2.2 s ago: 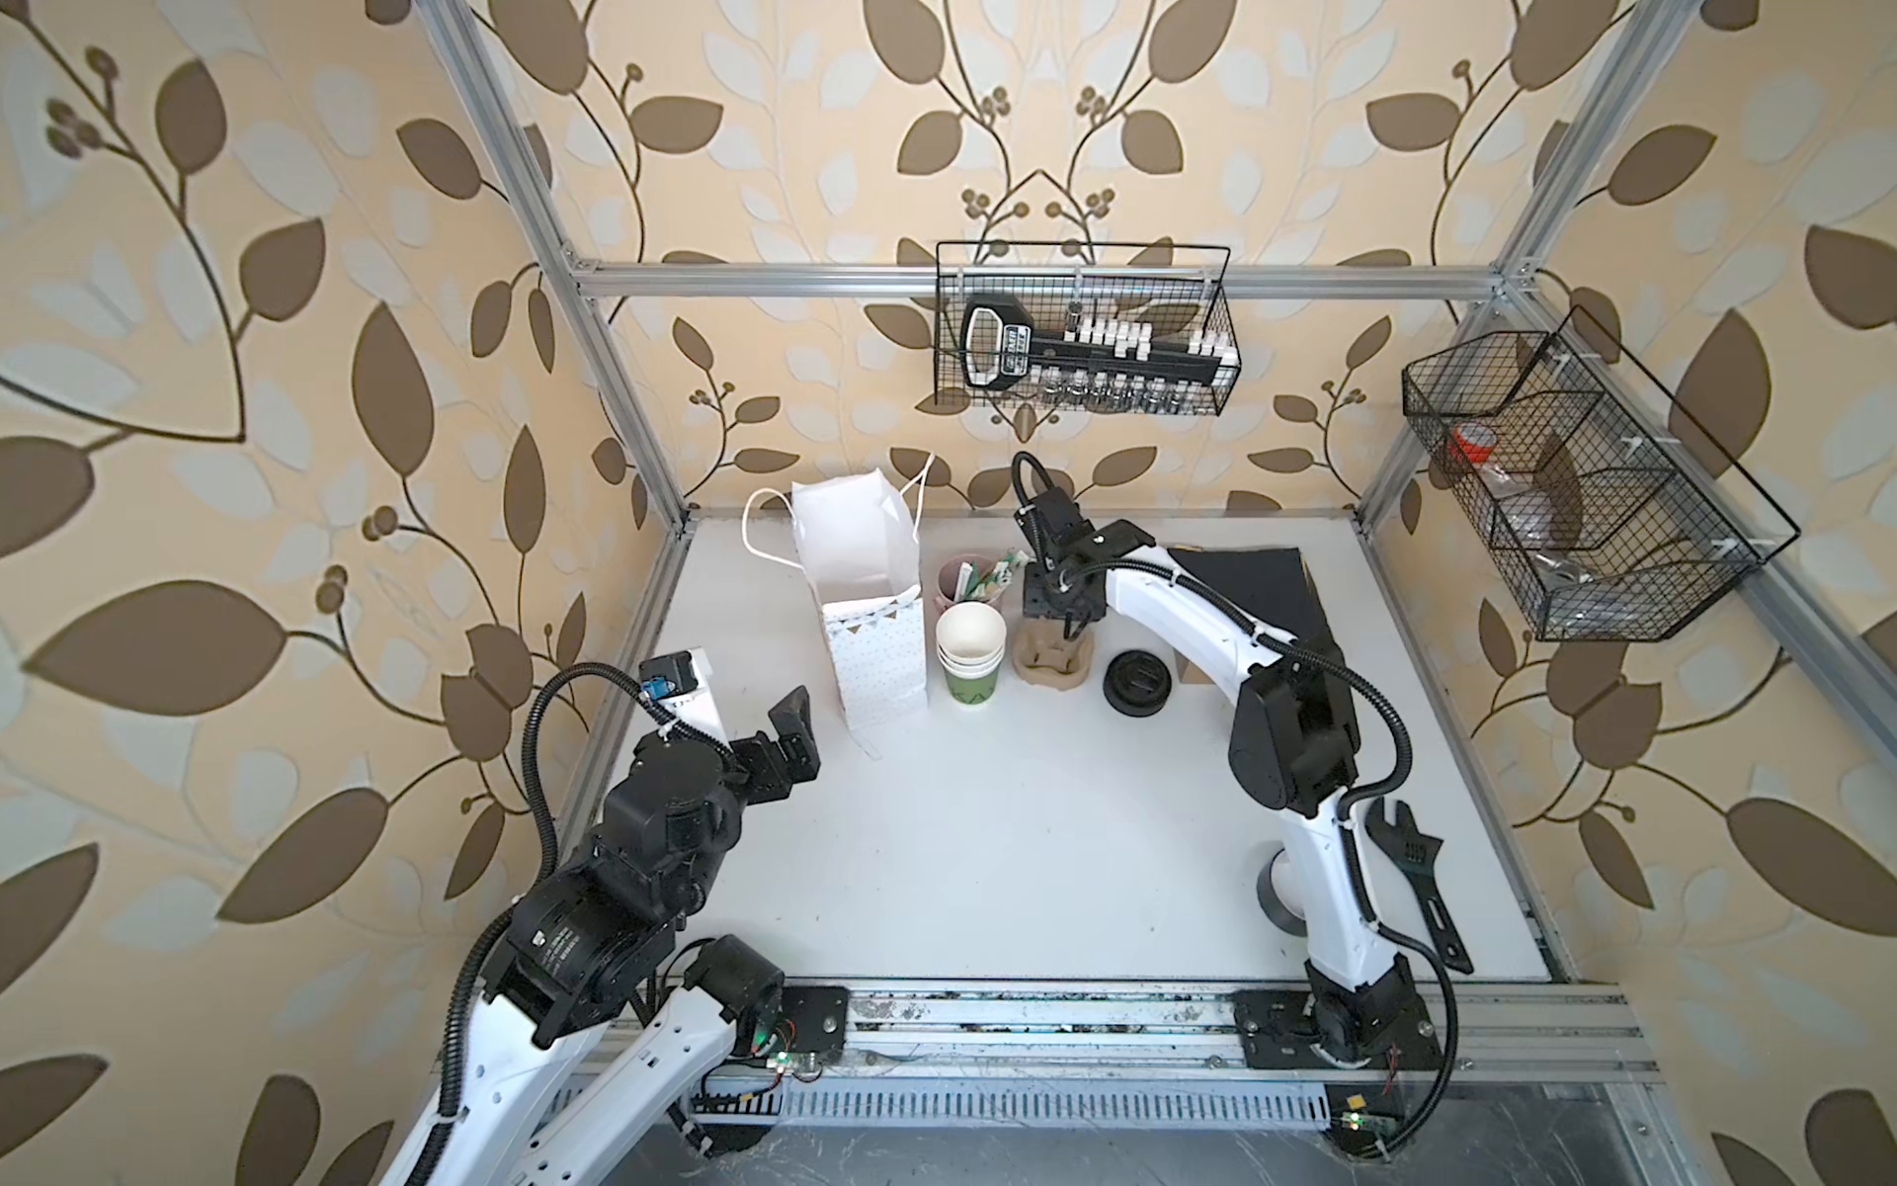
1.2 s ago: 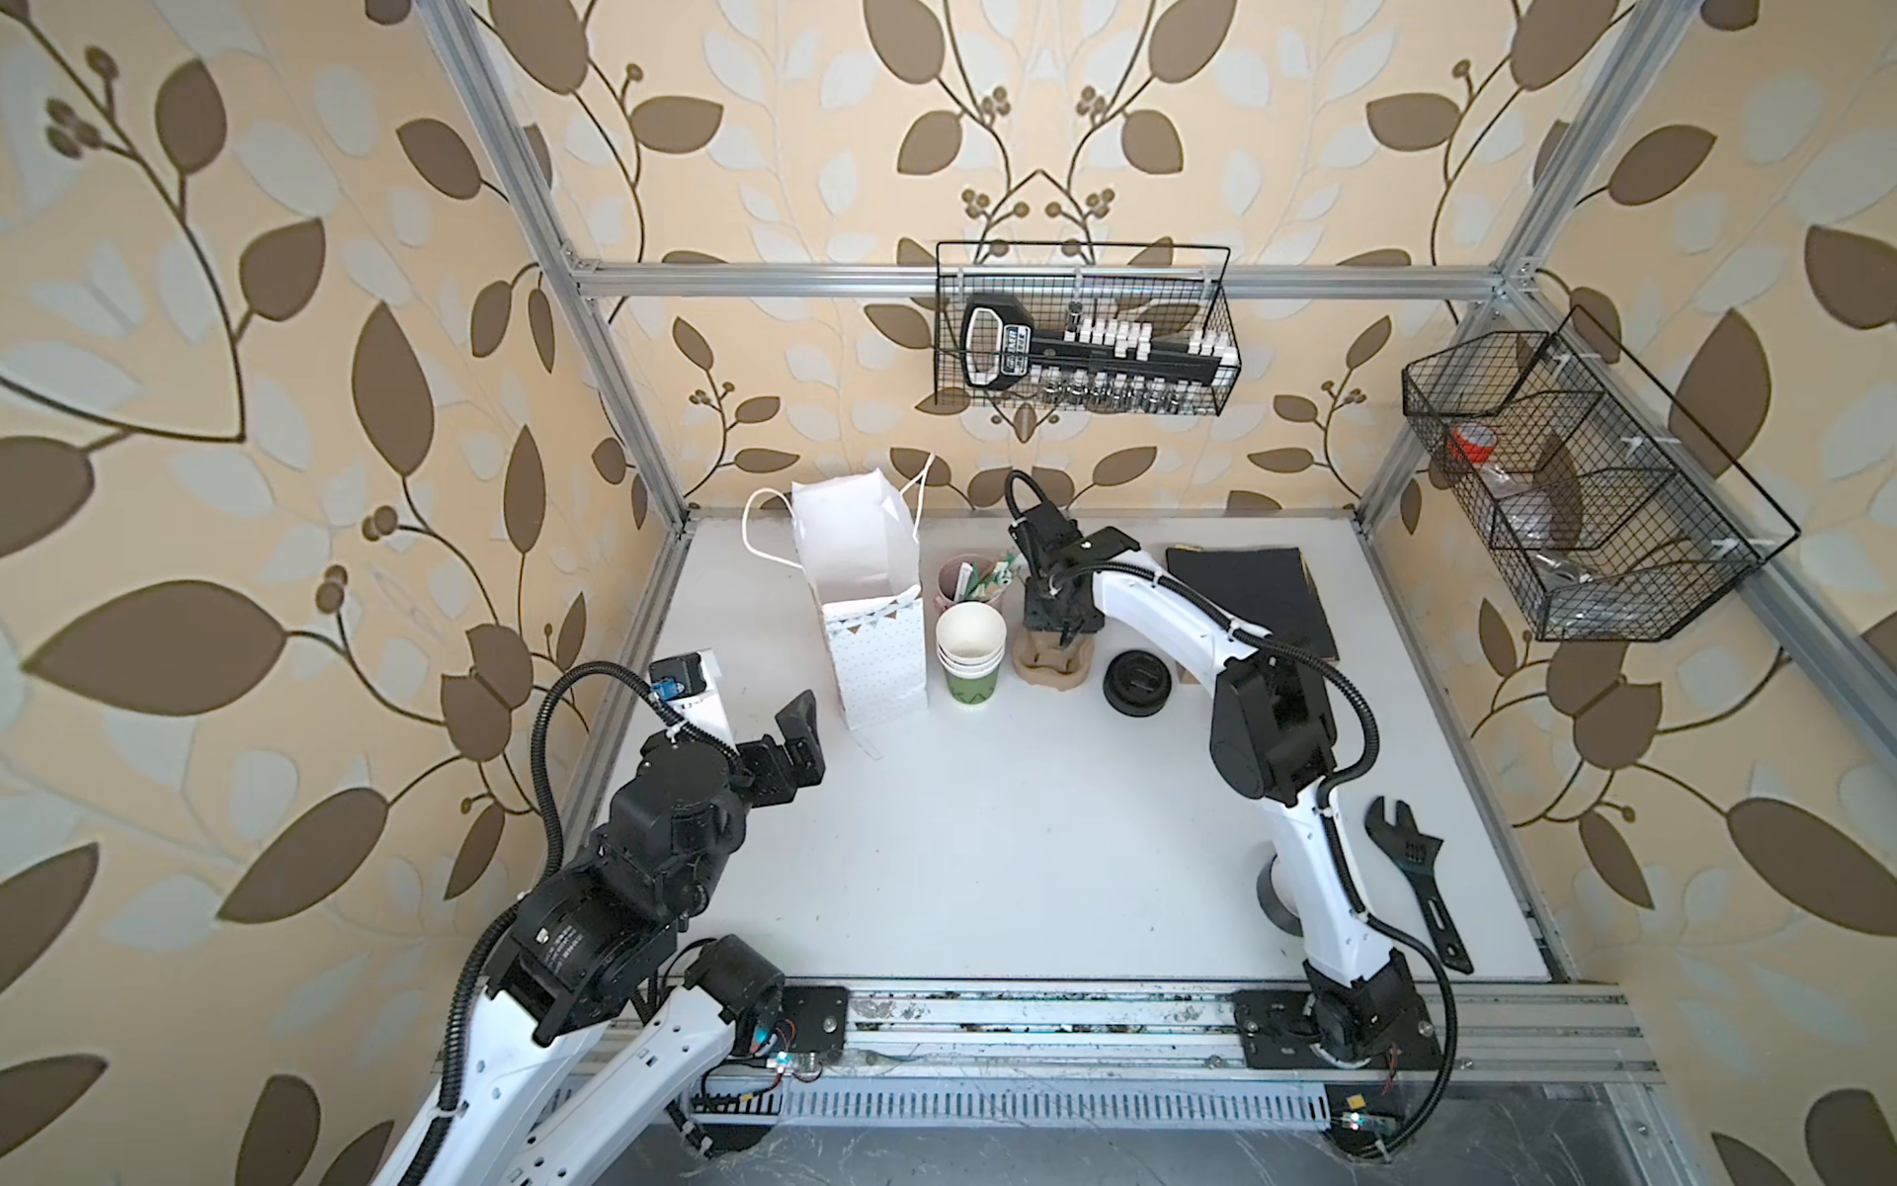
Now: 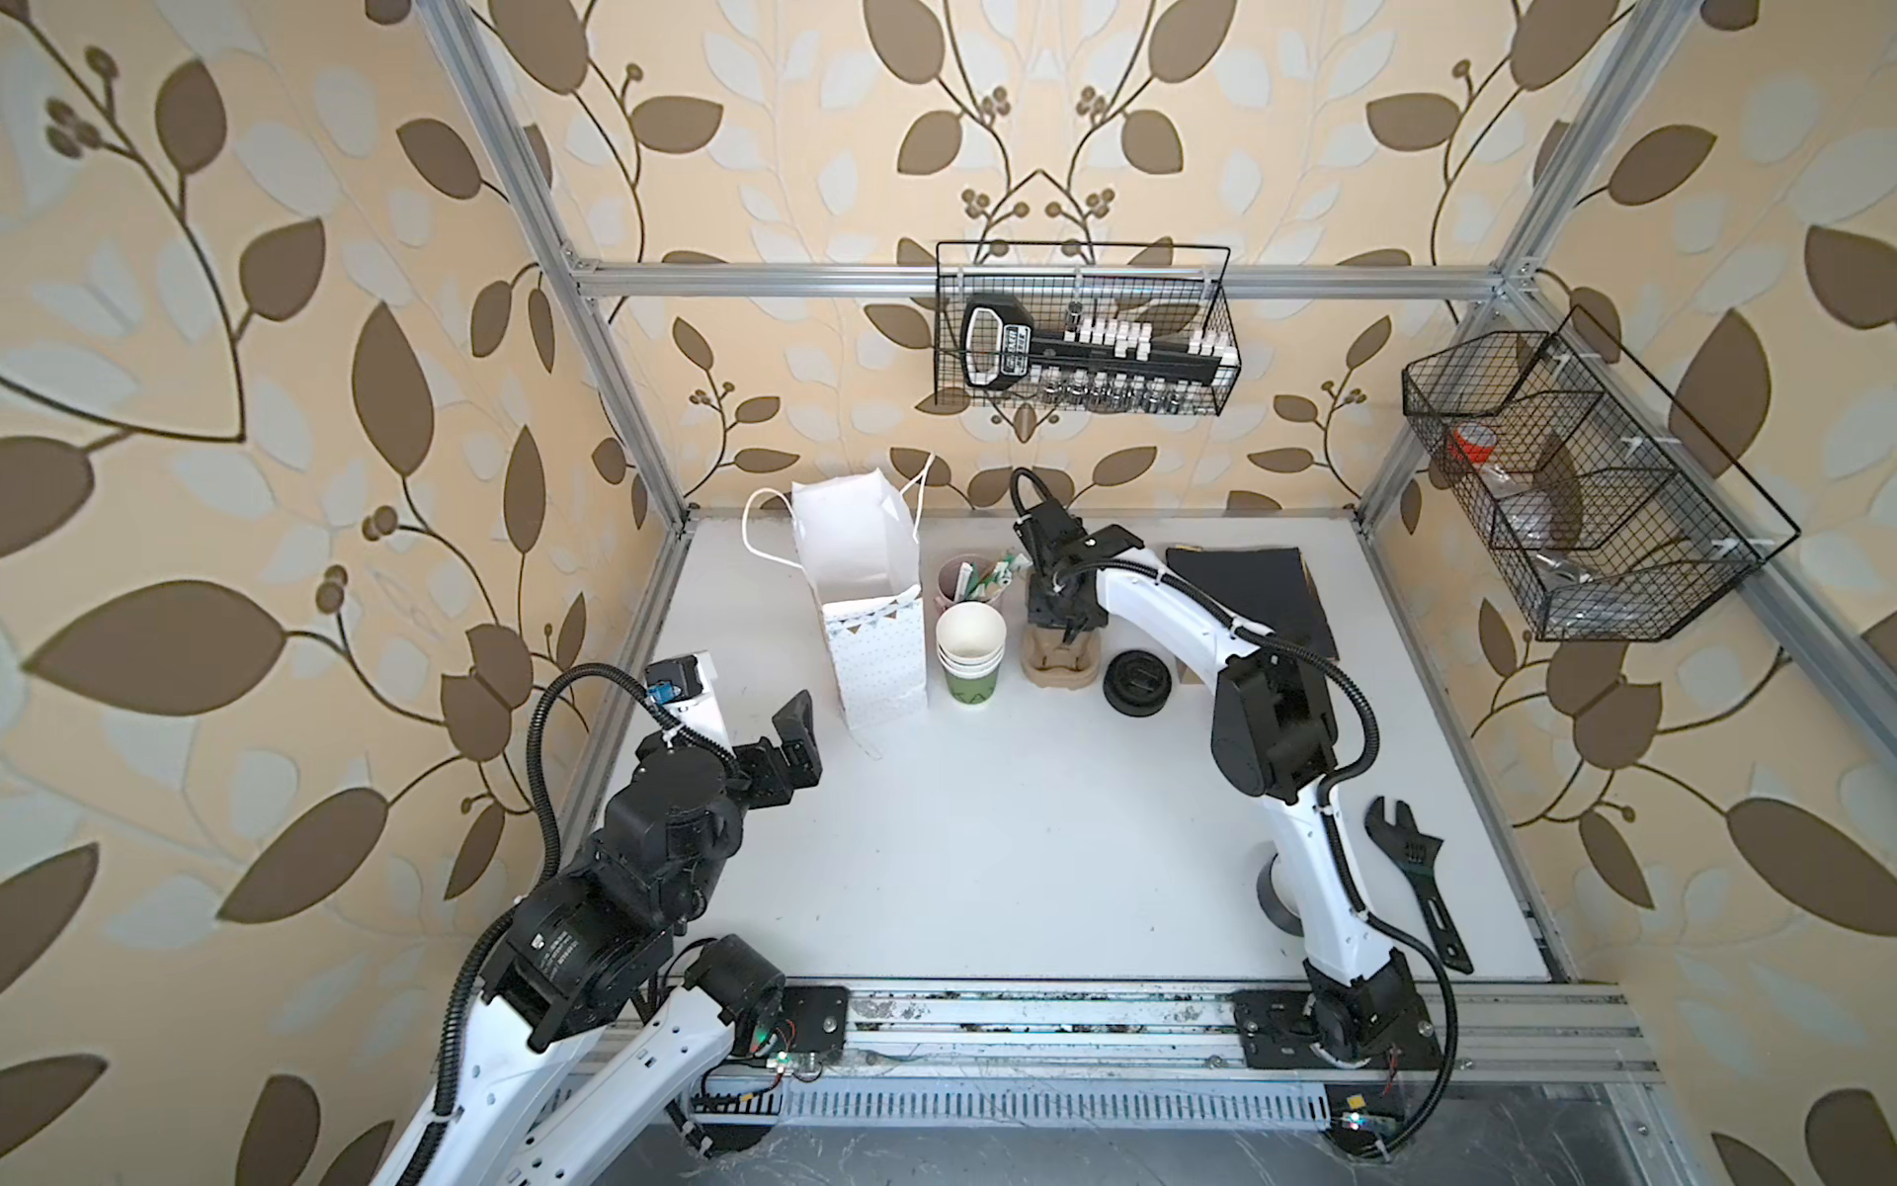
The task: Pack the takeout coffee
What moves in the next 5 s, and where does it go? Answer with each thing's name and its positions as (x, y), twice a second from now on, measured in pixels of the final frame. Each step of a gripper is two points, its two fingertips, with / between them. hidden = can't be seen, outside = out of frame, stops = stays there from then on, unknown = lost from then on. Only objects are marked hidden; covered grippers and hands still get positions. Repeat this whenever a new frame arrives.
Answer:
brown pulp cup carrier: (1061, 620) (1080, 612) (1142, 637) (1191, 774) (1200, 795) stops
robot's left gripper: (716, 711)/(808, 697) (713, 711)/(806, 696) (714, 711)/(807, 696) (716, 710)/(809, 696) (720, 708)/(813, 695) (731, 609)/(825, 586) (766, 609)/(838, 583) (791, 587)/(839, 569) (805, 583)/(824, 576) (801, 578)/(804, 578) (724, 567)/(727, 566)
robot's right gripper: (1052, 613)/(1074, 614) (1057, 591)/(1079, 594) (1124, 623)/(1149, 626) (1197, 758)/(1224, 760) (1154, 758)/(1194, 758) (1075, 704)/(1150, 693) (1107, 713)/(1191, 697) (1113, 731)/(1200, 711) (1114, 737)/(1201, 715) stops

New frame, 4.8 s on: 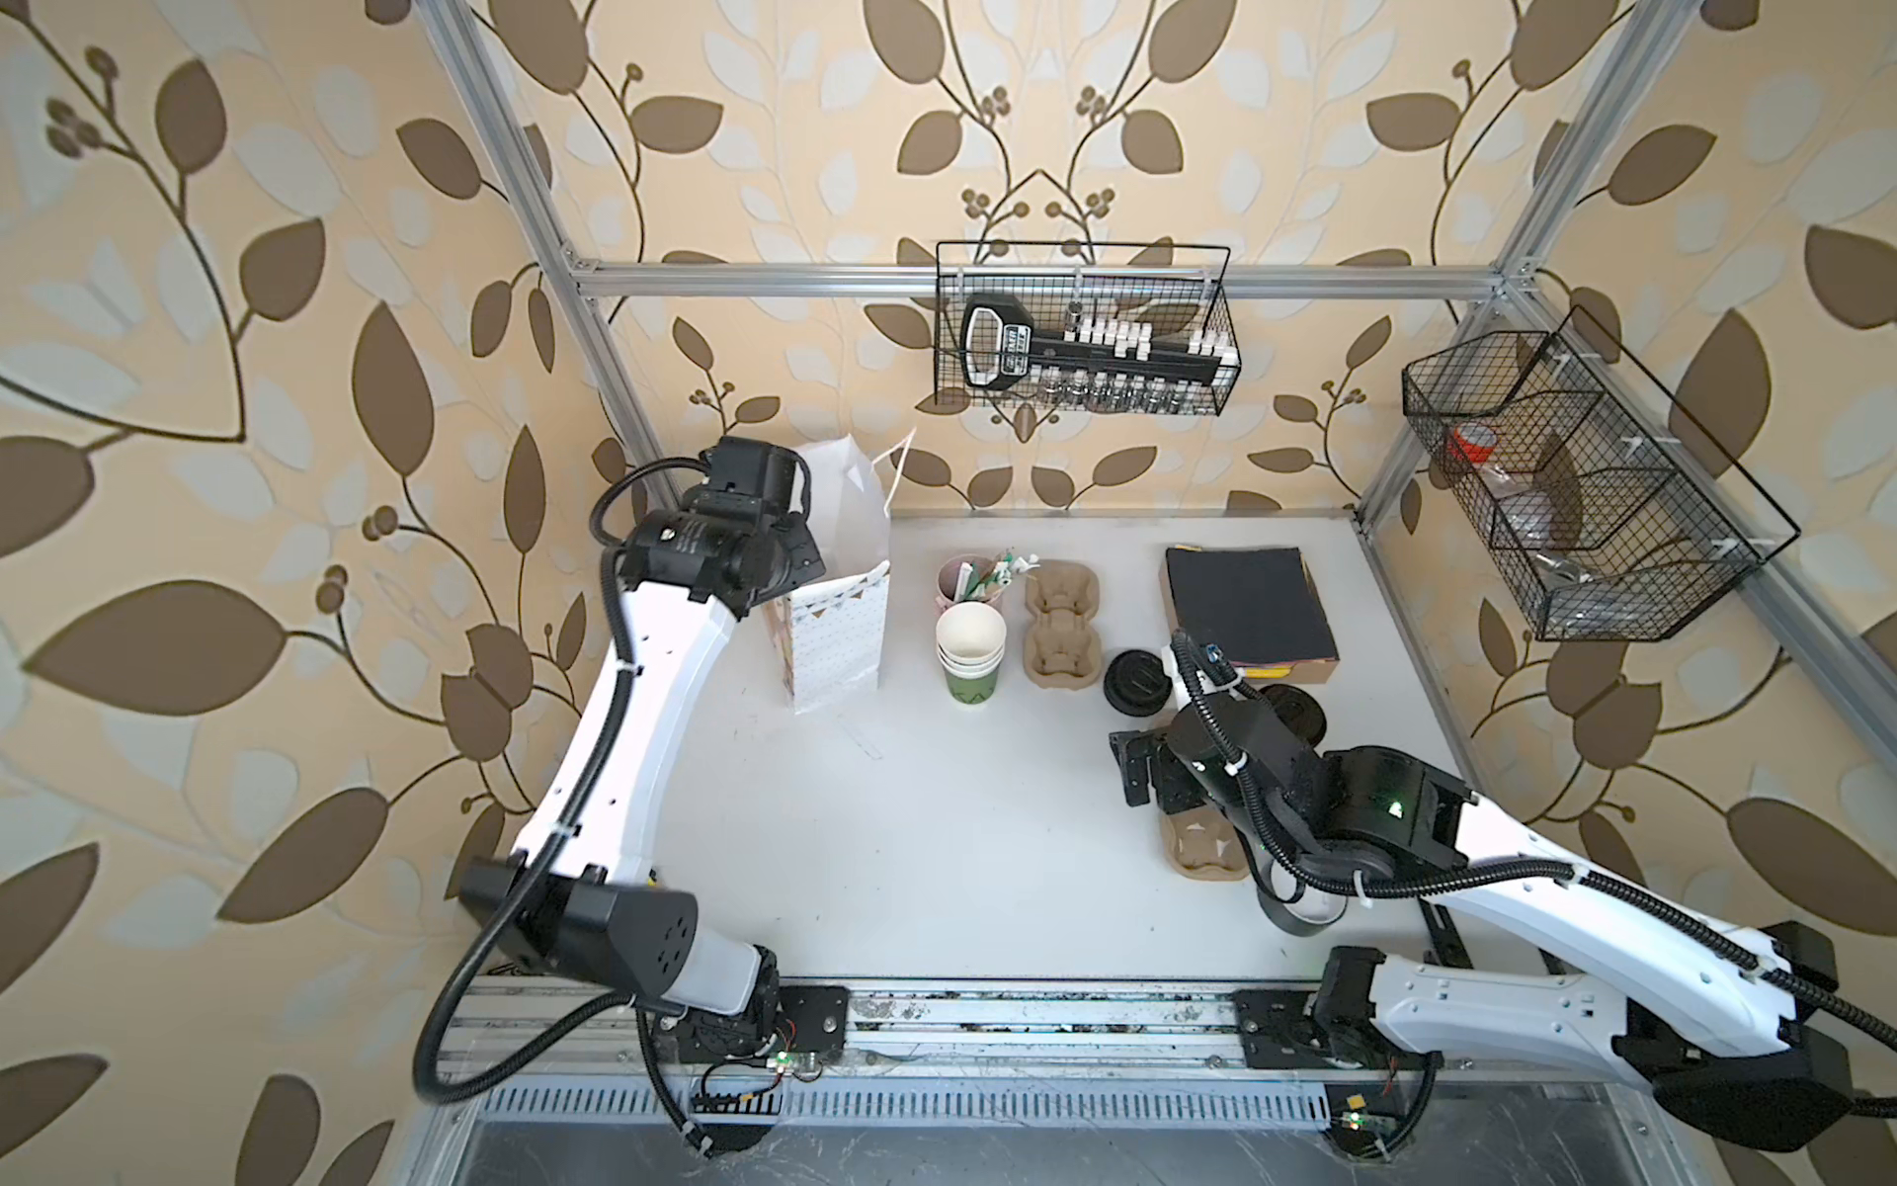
white paper gift bag: (827, 572) (857, 617) (886, 661) (916, 706) (933, 756) (954, 763) (983, 760) (1023, 751) (1062, 747) (1080, 747) (1083, 747)
robot's left gripper: (777, 565)/(779, 564) (710, 592)/(712, 591) (788, 661)/(789, 660) (823, 726)/(825, 725) (849, 766)/(851, 765) (879, 774)/(881, 773) (916, 763)/(919, 762) (955, 750)/(958, 749) (1007, 743)/(1014, 741) (1013, 736)/(1030, 730) (1018, 731)/(1059, 716)
robot's right gripper: (1114, 740)/(1201, 718) (1115, 749)/(1201, 727) (1156, 720)/(1244, 709) (1157, 715)/(1245, 707) (1148, 717)/(1234, 710) (1101, 749)/(1181, 730) (1154, 738)/(1234, 736) (1184, 763)/(1257, 775) stops

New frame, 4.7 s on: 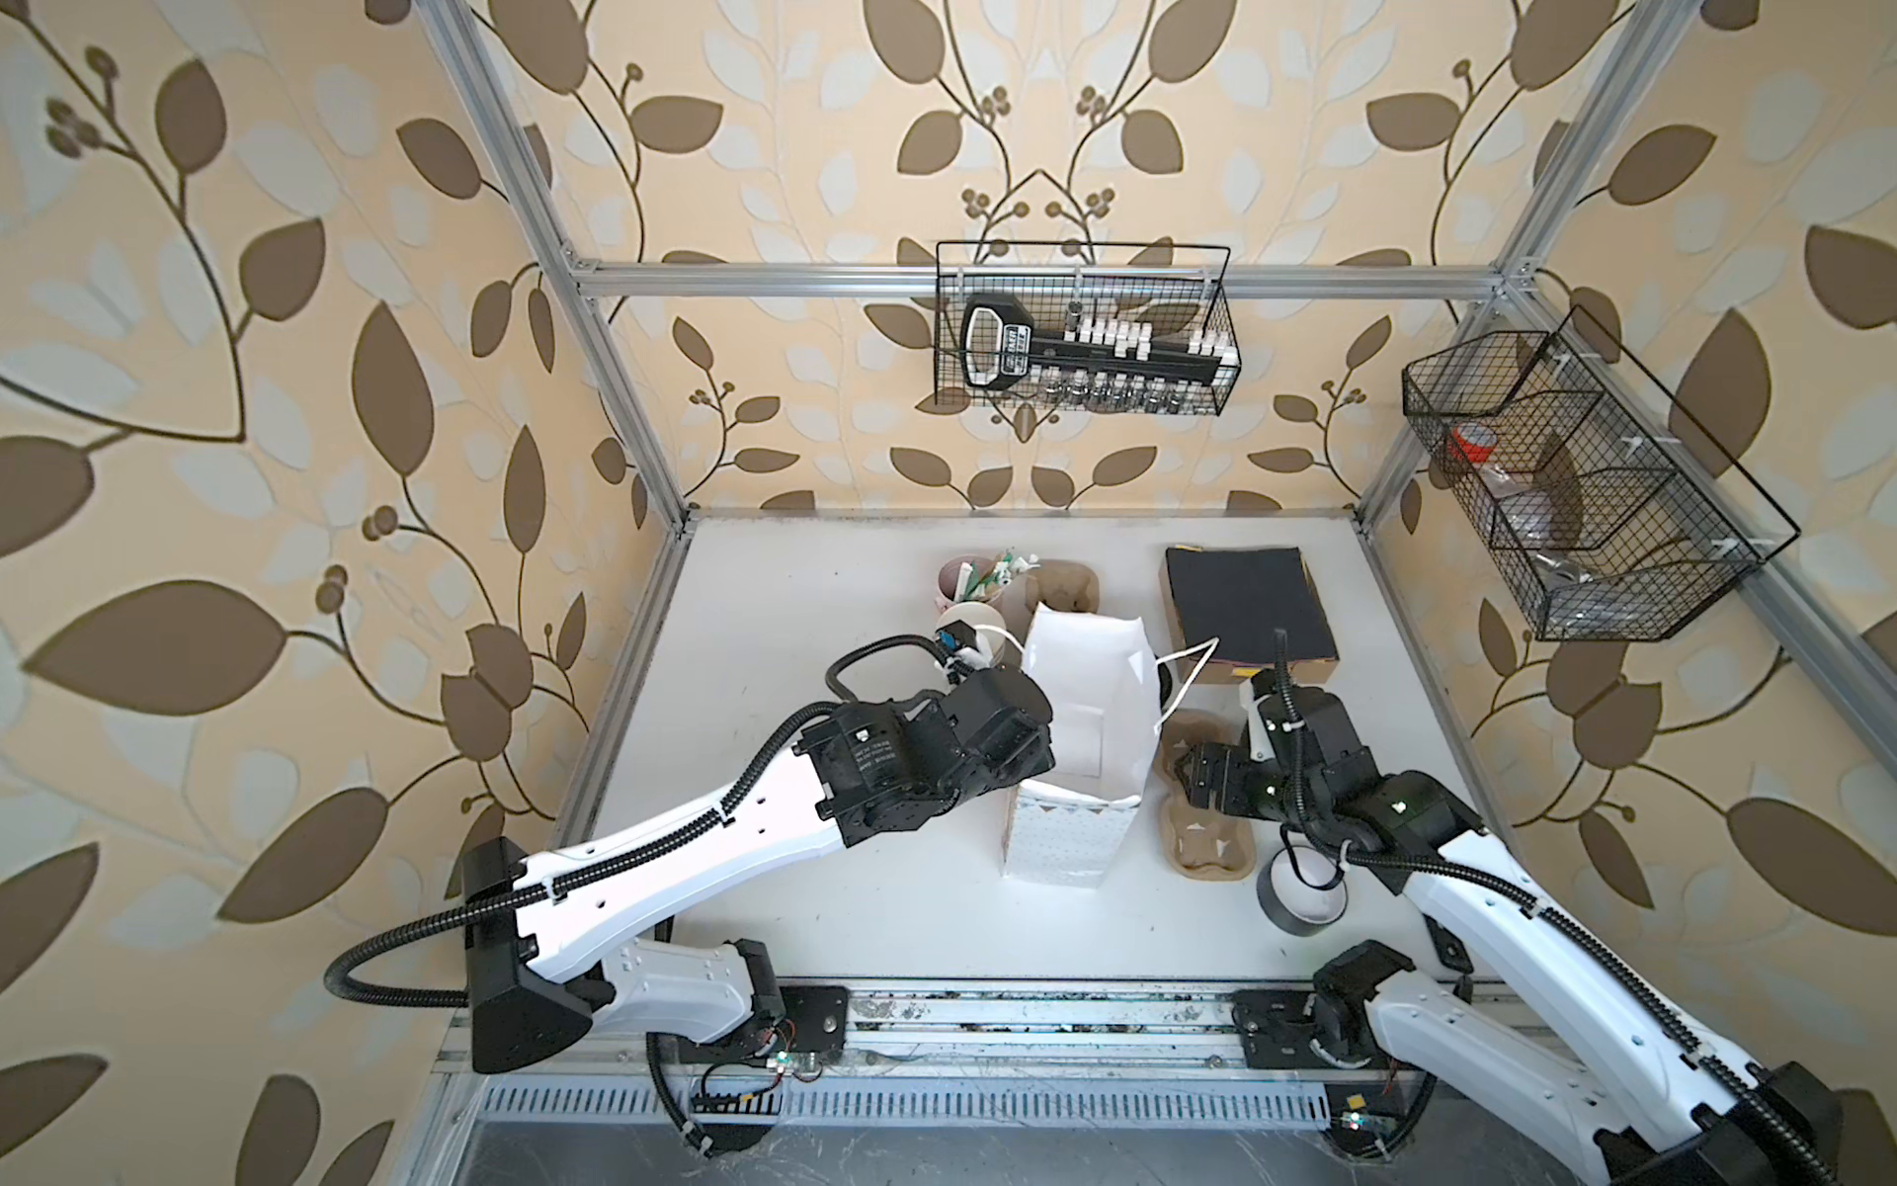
brown pulp cup carrier: (1200, 795) (1200, 795) (1200, 795) (1200, 795) (1200, 795) (1200, 795) (1200, 795) (1200, 795) (1200, 795) (1204, 795) (1240, 765)
robot's left gripper: (1019, 737)/(1044, 728) (1008, 716)/(1057, 696) (943, 654)/(1031, 631) (729, 663)/(837, 669) (753, 719)/(853, 727) (849, 841)/(930, 835) (918, 879)/(991, 862) (969, 881)/(1036, 860) (924, 855)/(993, 836) (843, 819)/(923, 807) (761, 753)/(854, 749)
robot's right gripper: (1178, 767)/(1248, 777) (1172, 773)/(1238, 783) (1176, 786)/(1239, 794) (1180, 785)/(1228, 789) (1177, 788)/(1218, 789) (1181, 786)/(1221, 788) (1183, 788)/(1220, 791) (1182, 792)/(1219, 794) (1184, 791)/(1216, 793) (1186, 791)/(1207, 792) (1205, 775)/(1227, 777)

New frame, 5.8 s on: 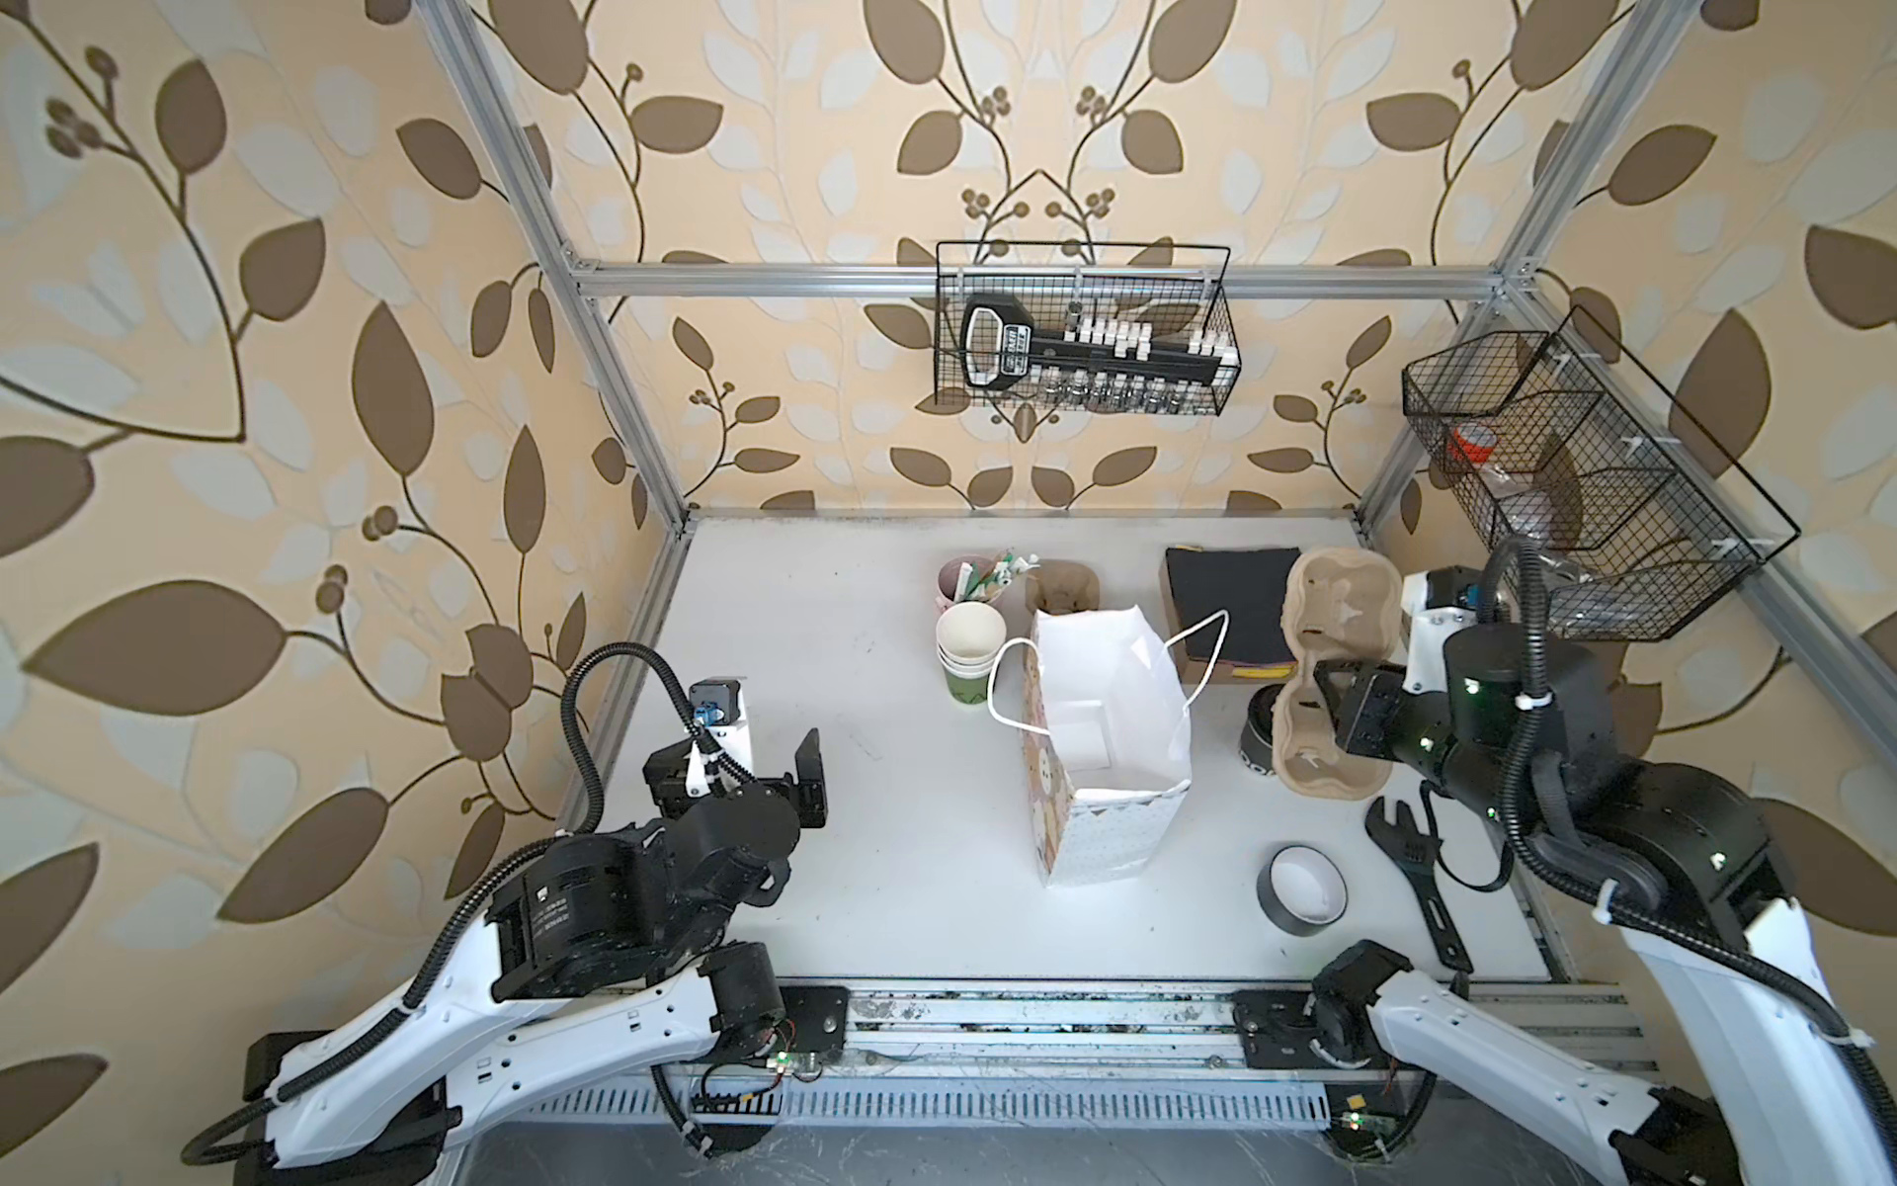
brown pulp cup carrier: (1337, 673) (1221, 630) (1126, 644) (1117, 654) (1111, 680) (1111, 694) (1111, 696) (1106, 694) (1100, 685) (1085, 670) (1080, 663)
robot's left gripper: (715, 735)/(816, 737) (717, 735)/(818, 737) (786, 799)/(877, 802) (819, 846)/(905, 843) stops
robot's right gripper: (1316, 669)/(1343, 674) (1198, 626)/(1224, 624) (1109, 641)/(1137, 637) (1099, 652)/(1125, 649) (1097, 675)/(1123, 672) (1095, 692)/(1119, 688) (1092, 695)/(1115, 692) (1087, 686)/(1111, 684) (1082, 679)/(1107, 677) (1069, 662)/(1094, 660) (1062, 644)/(1088, 644)

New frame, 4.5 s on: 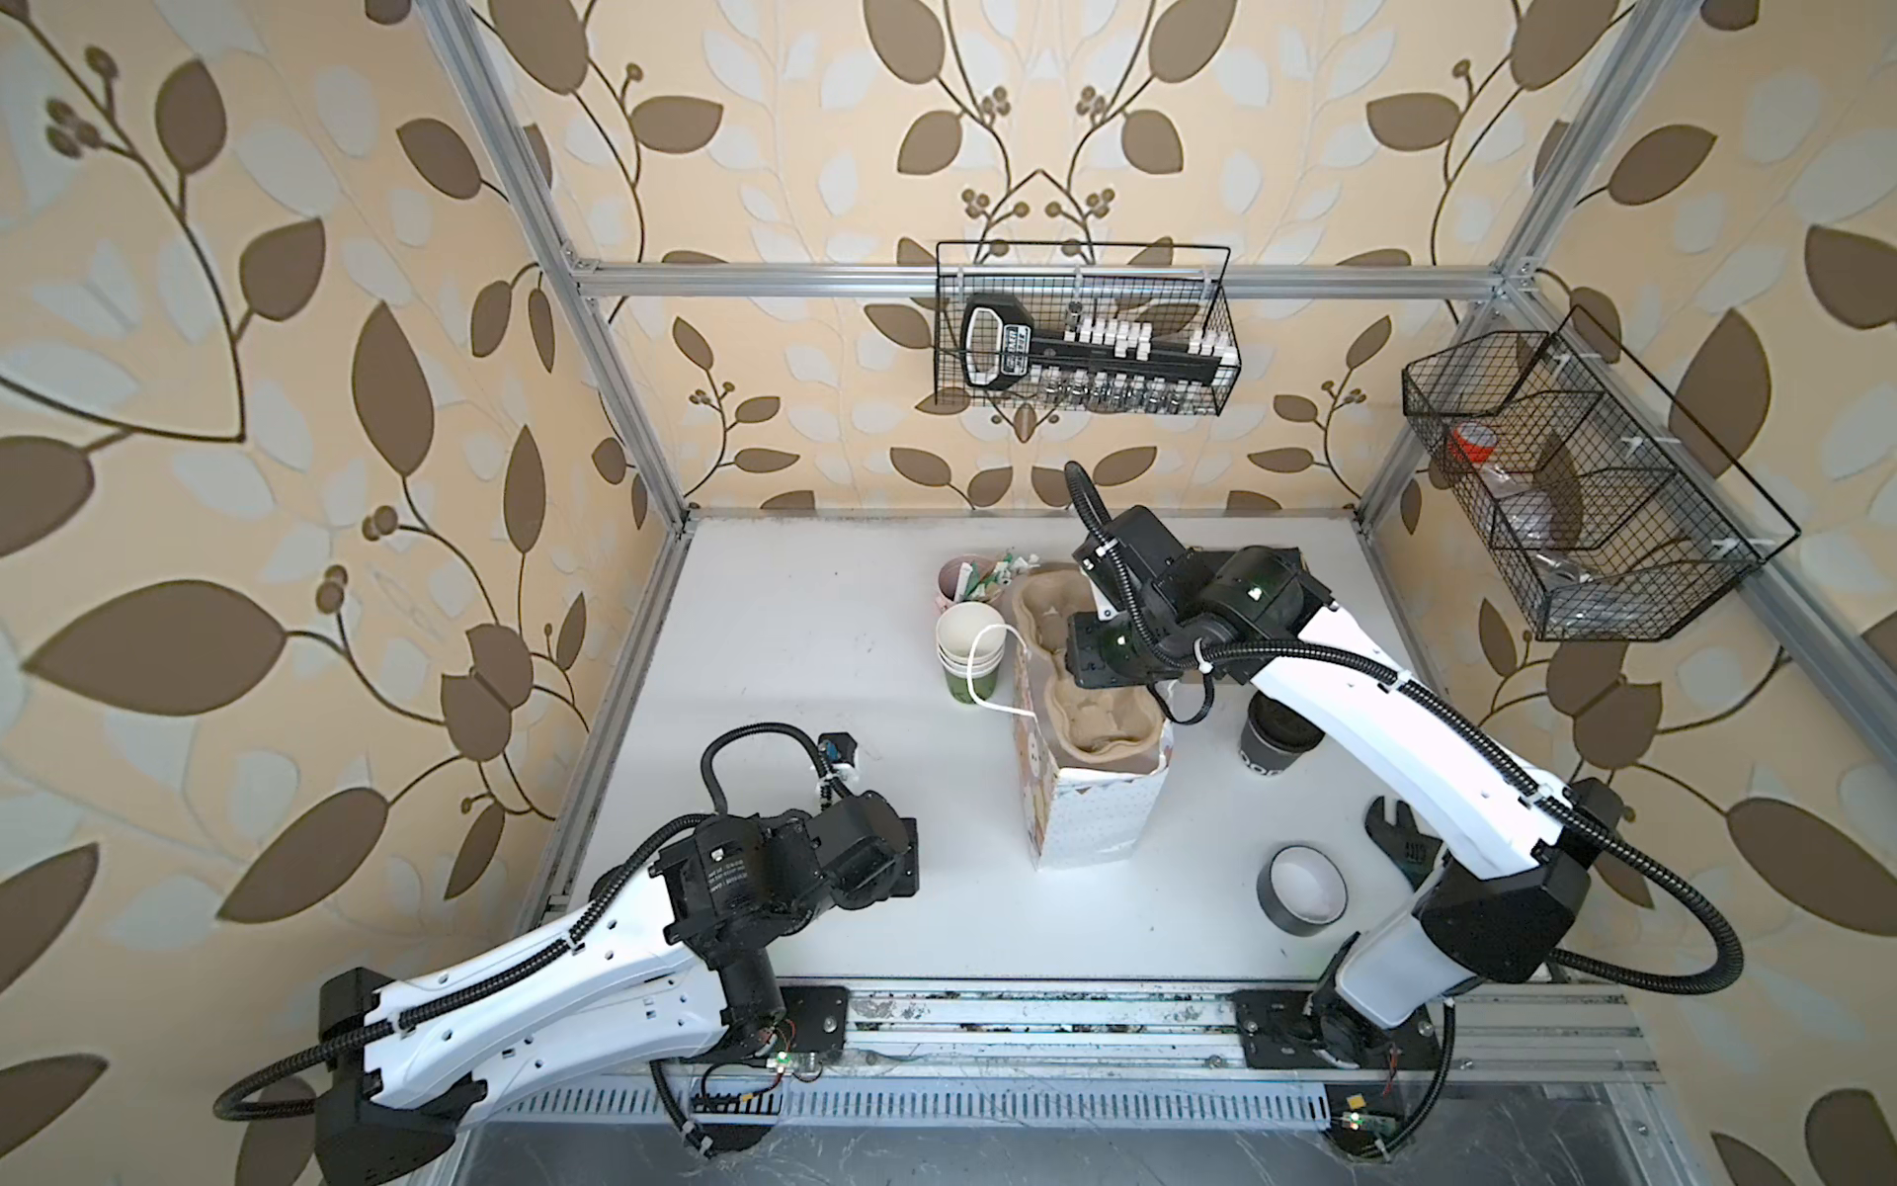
white paper gift bag: (1091, 720) (1088, 718) (1089, 718) (1092, 719) (1095, 727) (1100, 735) (1109, 746) (1117, 759) stops
brown pulp cup carrier: (1085, 670) (1080, 663) (1084, 672) (1094, 682) (1103, 693) (1108, 701) (1114, 702) (1119, 717) (1116, 724) stops
robot's right gripper: (1069, 662)/(1094, 660) (1062, 644)/(1088, 644) (1063, 675)/(1088, 674) (1076, 677)/(1102, 675) (1085, 691)/(1110, 688) (1087, 704)/(1112, 701) (1094, 691)/(1119, 688) (1100, 719)/(1126, 714) (1099, 738)/(1124, 732) stops

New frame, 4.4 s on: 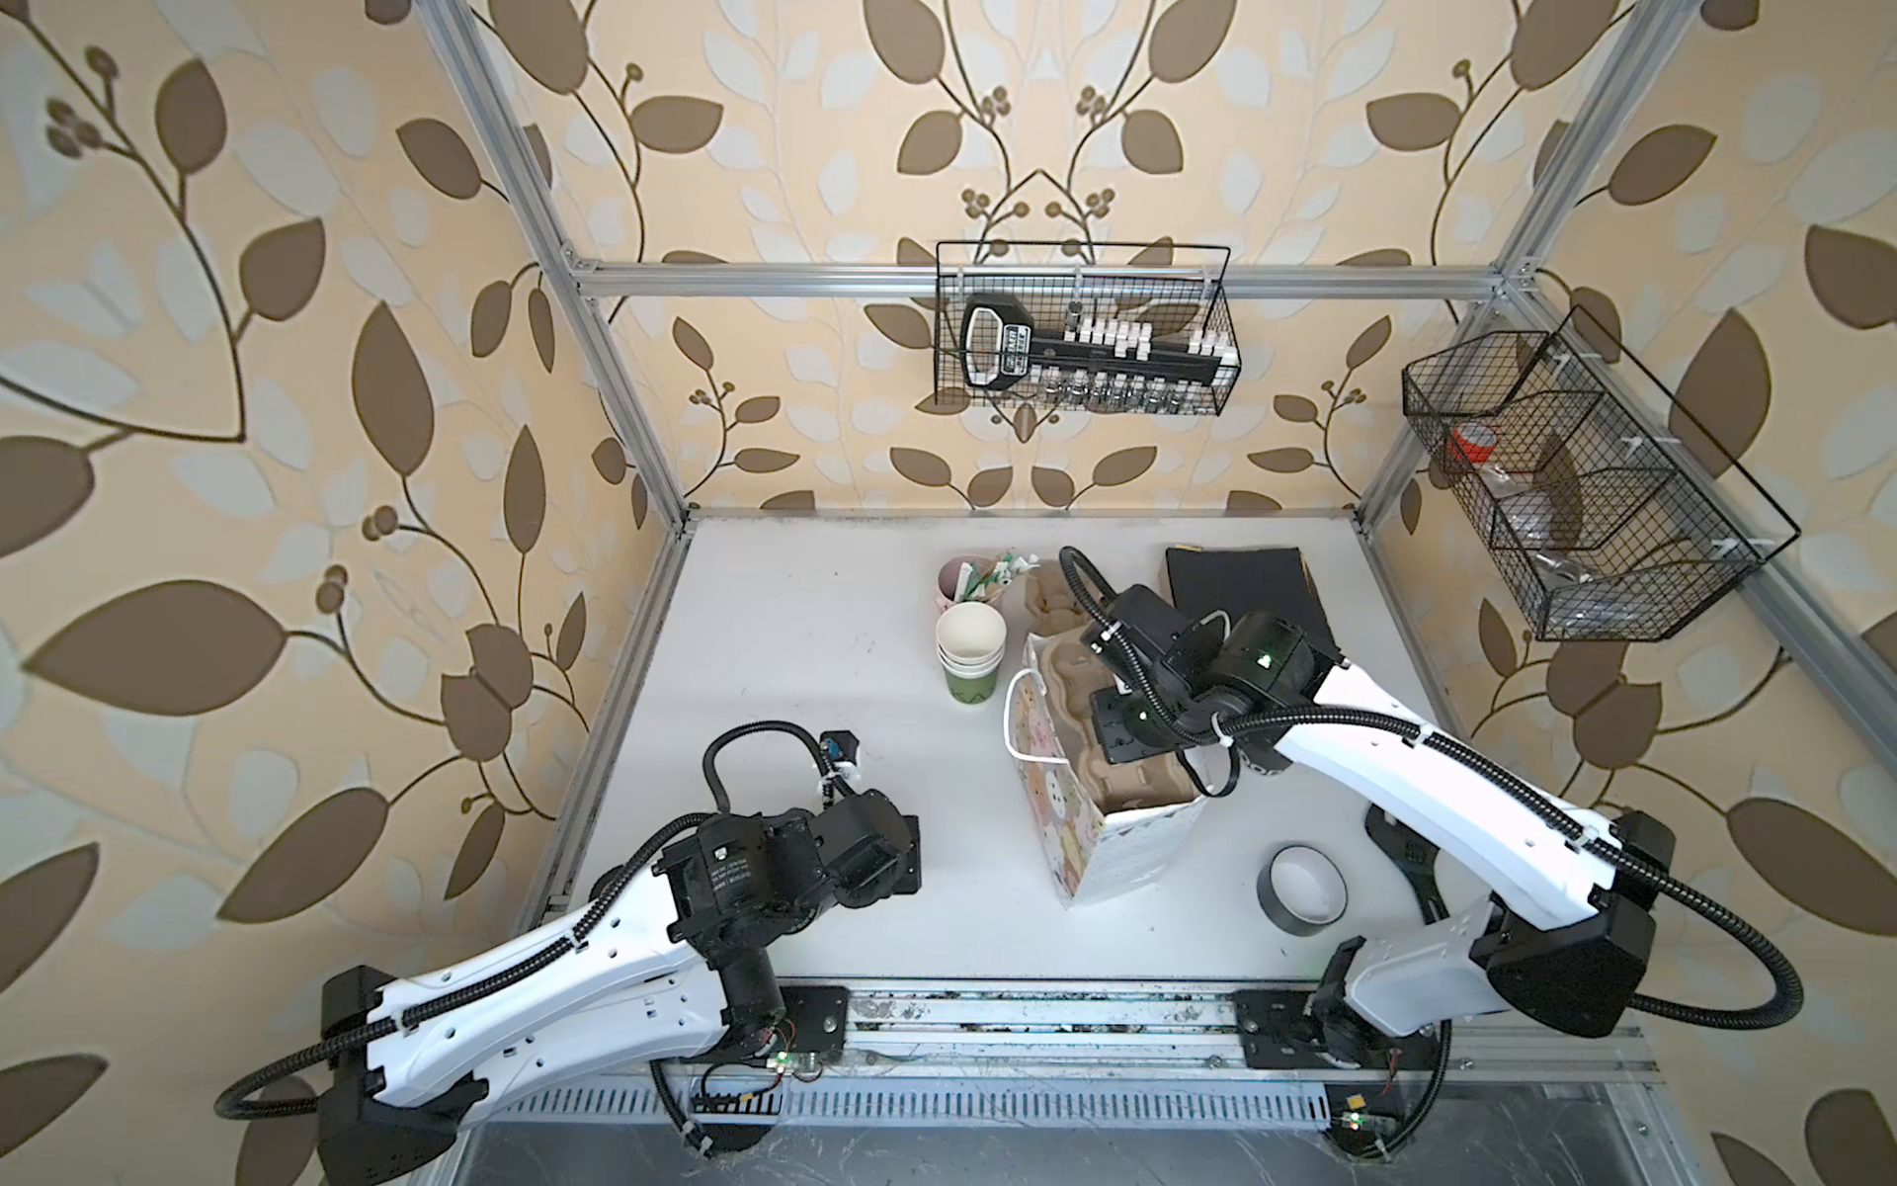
brown pulp cup carrier: (1120, 726) (1122, 735) (1123, 744) (1123, 755) (1125, 766) (1126, 771) hidden hidden (1118, 767) stops
robot's right gripper: (1101, 732)/(1126, 727) (1107, 750)/(1132, 743) (1106, 758)/(1132, 750) (1103, 776)/(1129, 767) (1097, 792)/(1123, 782) (1096, 798)/(1122, 788) (1098, 801)/(1126, 791) (1086, 767)/(1134, 751) (1069, 714)/(1141, 692) (1076, 644)/(1160, 623) (1260, 592)/(1356, 611)

